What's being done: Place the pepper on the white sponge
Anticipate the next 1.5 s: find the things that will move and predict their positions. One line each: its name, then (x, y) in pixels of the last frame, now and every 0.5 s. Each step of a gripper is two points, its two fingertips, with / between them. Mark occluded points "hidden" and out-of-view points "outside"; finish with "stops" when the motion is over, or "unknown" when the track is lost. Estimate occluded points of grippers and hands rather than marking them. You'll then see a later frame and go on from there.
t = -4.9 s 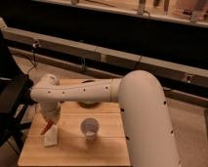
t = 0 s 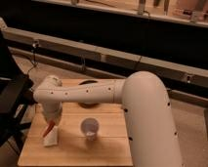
red chili pepper: (49, 129) (48, 130) (48, 132) (47, 133)
robot's right gripper: (55, 126)/(54, 125) (54, 128)/(52, 127) (57, 130)/(45, 127) (62, 131)/(41, 126)

